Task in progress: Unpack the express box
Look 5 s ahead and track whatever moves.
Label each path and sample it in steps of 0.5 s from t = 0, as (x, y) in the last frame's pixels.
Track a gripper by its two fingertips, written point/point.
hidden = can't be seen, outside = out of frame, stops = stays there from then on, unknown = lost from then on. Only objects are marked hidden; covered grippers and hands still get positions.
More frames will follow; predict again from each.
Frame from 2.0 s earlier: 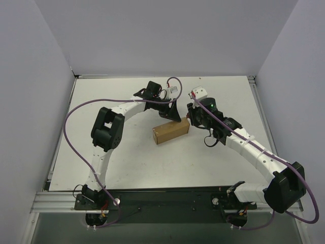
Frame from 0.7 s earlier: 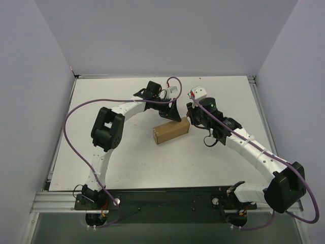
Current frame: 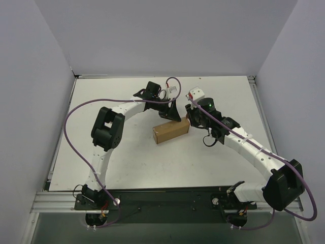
brown cardboard box: (171, 131) (171, 129) (172, 128) (173, 129) (172, 129) (171, 130) (171, 129) (171, 129) (172, 127) (172, 123) (173, 121)
red utility knife: (191, 116) (192, 117) (193, 118) (193, 119) (193, 119) (194, 120) (196, 119) (190, 119) (181, 110) (188, 98) (194, 92)
robot's left gripper: (175, 120)/(181, 120) (176, 120)/(181, 120) (181, 120)/(181, 120) (181, 120)/(181, 120) (181, 120)/(181, 120) (179, 120)/(179, 120) (176, 109)/(180, 108) (154, 114)/(154, 114) (153, 128)/(153, 128) (148, 119)/(151, 122) (172, 104)/(180, 110)
robot's right gripper: (189, 117)/(191, 115) (190, 119)/(193, 118) (191, 121)/(194, 119) (192, 120)/(194, 119) (192, 121)/(194, 120) (194, 125)/(196, 123) (195, 119)/(198, 117) (192, 124)/(194, 123) (171, 110)/(173, 108) (178, 100)/(181, 99) (202, 88)/(204, 88)

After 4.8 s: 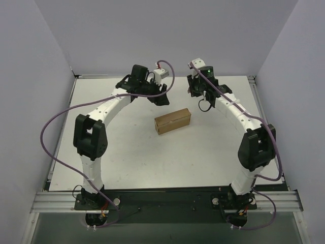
red utility knife: (192, 90) (197, 97) (200, 104) (193, 107) (194, 104) (193, 106) (192, 107) (193, 108) (194, 109) (194, 110) (199, 117)
robot's left gripper: (164, 98)/(169, 103) (175, 109)/(183, 113) (179, 107)/(186, 109) (178, 112)/(185, 113) (179, 112)/(185, 113) (179, 112)/(185, 113) (179, 112)/(185, 113) (181, 113)/(185, 113) (183, 112)/(184, 112) stops
robot's right gripper: (191, 90)/(193, 89) (204, 99)/(207, 98) (199, 104)/(201, 103) (192, 108)/(194, 107) (193, 105)/(195, 104) (191, 107)/(193, 105) (191, 108)/(194, 107) (191, 110)/(194, 109) (192, 111)/(194, 110) (194, 113)/(196, 111) (199, 119)/(201, 117)

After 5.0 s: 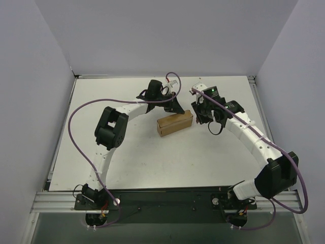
red utility knife: (199, 117) (199, 103) (197, 102) (197, 103) (197, 105) (197, 106) (196, 108) (197, 110) (198, 112) (199, 114) (208, 115)
robot's right gripper: (199, 119)/(201, 117) (196, 104)/(198, 103) (194, 103)/(196, 102) (195, 104)/(198, 103) (196, 106)/(198, 105) (195, 108)/(197, 106) (195, 110)/(197, 108) (196, 111)/(198, 110) (196, 114)/(199, 113) (198, 117)/(200, 116) (207, 117)/(210, 116)

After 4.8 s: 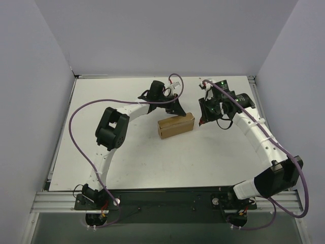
red utility knife: (204, 117) (217, 111) (223, 109) (224, 116) (228, 122) (233, 120) (235, 117) stops
robot's left gripper: (185, 114)/(185, 114) (181, 115)/(186, 116) (172, 99)/(178, 101) (158, 103)/(165, 105) (158, 106)/(165, 108) (161, 104)/(167, 111) (172, 102)/(177, 111) (157, 106)/(157, 106) (160, 126)/(160, 126) (152, 125)/(152, 125) (161, 126)/(161, 126)
robot's right gripper: (203, 119)/(206, 118) (221, 110)/(224, 110) (221, 109)/(223, 108) (224, 117)/(225, 118) (230, 118)/(235, 124) (231, 115)/(243, 118) (223, 117)/(232, 119) (195, 123)/(195, 123) (183, 112)/(183, 112) (188, 110)/(188, 110) (185, 116)/(185, 116)

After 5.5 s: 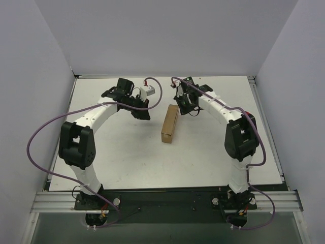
brown cardboard box: (170, 124) (166, 124) (162, 124) (161, 124) (160, 124) (160, 124) (159, 124) (159, 123) (162, 122) (165, 119) (167, 119)
robot's left gripper: (150, 118)/(151, 119) (171, 115)/(171, 115) (153, 123)/(153, 123) (148, 120)/(151, 121) (151, 119)/(154, 119) (150, 119)/(153, 119) (145, 120)/(148, 120) (146, 121)/(150, 120) (151, 120)/(151, 120) (153, 116)/(153, 116) (153, 115)/(153, 115)
robot's right gripper: (182, 114)/(182, 114) (188, 109)/(188, 109) (189, 111)/(189, 111) (172, 111)/(172, 111) (166, 120)/(166, 120) (168, 122)/(168, 122) (168, 122)/(168, 122) (170, 123)/(170, 123) (173, 123)/(173, 123) (161, 110)/(161, 110) (181, 119)/(181, 119)

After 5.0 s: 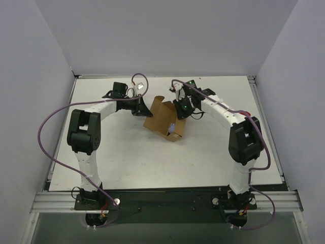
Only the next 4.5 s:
brown cardboard box: (167, 119) (168, 118) (164, 115) (161, 113) (161, 113) (161, 113) (160, 112) (162, 112) stops
small blue-purple toy: (173, 129) (173, 128) (170, 125) (167, 123) (167, 123) (167, 123) (167, 119) (180, 111) (214, 123) (230, 137)
robot's left gripper: (153, 115)/(153, 115) (154, 113)/(154, 113) (155, 101)/(155, 101) (144, 109)/(145, 107) (143, 113)/(144, 111) (143, 114)/(144, 112) (144, 112)/(145, 110) (150, 110)/(151, 108) (151, 111)/(152, 109) (152, 112)/(153, 110)
robot's right gripper: (178, 118)/(178, 118) (195, 122)/(195, 122) (178, 106)/(178, 106) (174, 118)/(174, 118) (166, 121)/(170, 118) (163, 126)/(170, 122) (164, 124)/(168, 121) (172, 109)/(177, 106) (217, 126)/(222, 125) (222, 125)/(232, 123)

